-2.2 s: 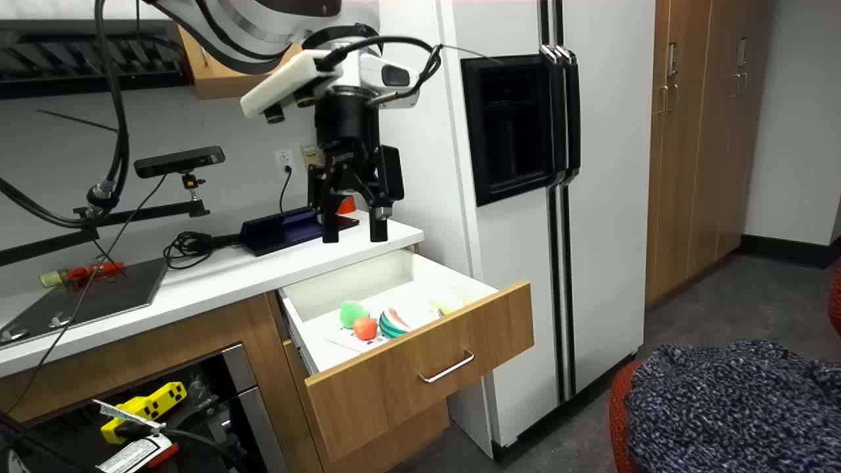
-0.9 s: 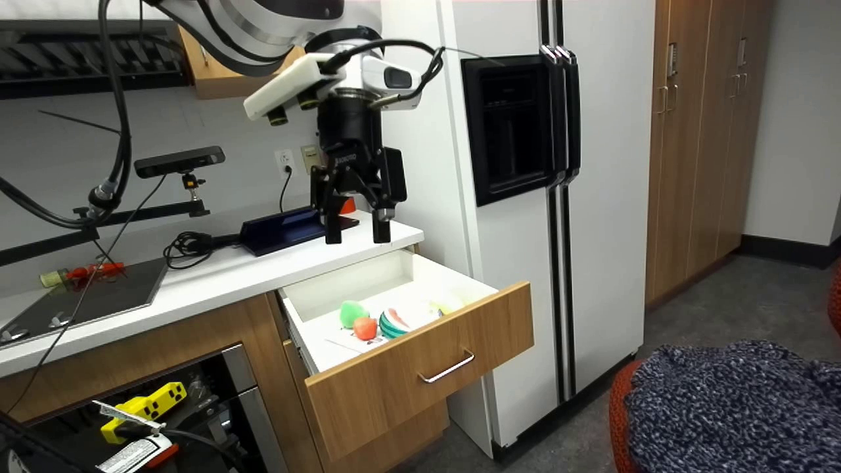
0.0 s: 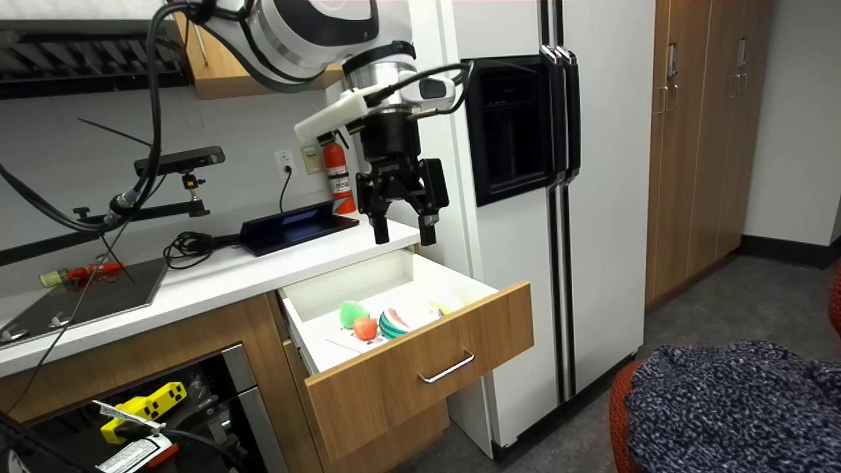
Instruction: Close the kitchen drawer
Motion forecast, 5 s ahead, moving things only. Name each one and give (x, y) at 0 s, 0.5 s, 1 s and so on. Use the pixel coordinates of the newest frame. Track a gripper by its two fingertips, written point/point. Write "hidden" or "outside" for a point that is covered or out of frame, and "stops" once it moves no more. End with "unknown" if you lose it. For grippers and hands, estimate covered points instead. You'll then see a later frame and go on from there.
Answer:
wooden kitchen drawer: (406, 346) (406, 346) (406, 346) (406, 346) (406, 346) (406, 346) (406, 346) (404, 344) (398, 339) (389, 331) (388, 330)
gripper: (428, 245)/(385, 244) (466, 275)/(421, 270) (487, 304)/(442, 295) (488, 314)/(443, 304) (502, 333)/(457, 321) (507, 343)/(471, 332) (493, 339)/(483, 334) (473, 335)/(472, 335) (452, 322)/(452, 322) (413, 303)/(413, 303) (423, 292)/(423, 292)

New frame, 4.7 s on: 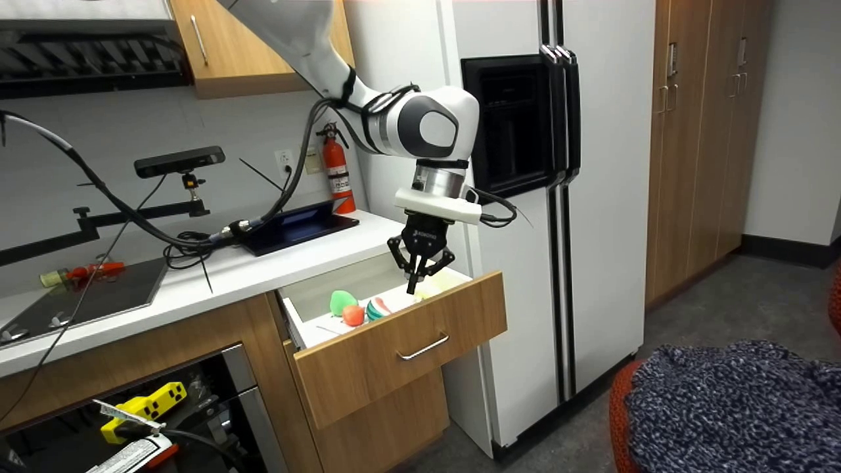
wooden kitchen drawer: (388, 330) (388, 330) (388, 330) (388, 330) (388, 330) (379, 321) (376, 318) stops
gripper: (411, 295)/(411, 294) (427, 293)/(426, 293) (425, 292)/(425, 292) (423, 308)/(422, 307) (423, 318)/(423, 318) (417, 301)/(417, 301) (403, 273)/(403, 273) (407, 265)/(406, 265) (406, 265)/(406, 265) (404, 276)/(403, 276) (406, 279)/(405, 279)

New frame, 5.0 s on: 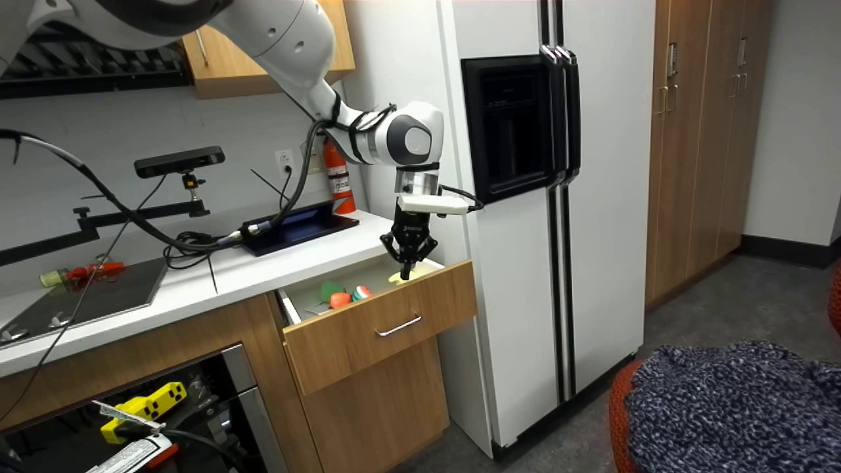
wooden kitchen drawer: (372, 314) (372, 314) (371, 313) (365, 307) (361, 305) (356, 299) (350, 294) (348, 291) stops
gripper: (406, 279)/(405, 279) (411, 283)/(411, 283) (410, 285)/(409, 285) (401, 279)/(401, 279) (408, 293)/(407, 293) (416, 278)/(416, 278) (409, 265)/(409, 265) (403, 261)/(403, 261) (397, 254)/(397, 254) (395, 245)/(395, 245) (384, 229)/(383, 229)

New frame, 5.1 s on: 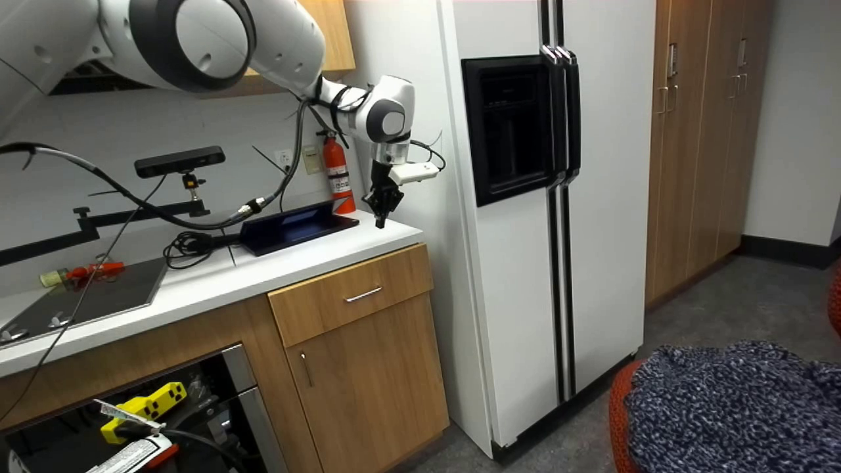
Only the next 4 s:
gripper: (382, 227)/(381, 227) (365, 221)/(365, 221) (351, 226)/(351, 226) (346, 228)/(346, 228) (346, 230)/(346, 230) (355, 227)/(338, 231) (364, 221)/(330, 229) stops

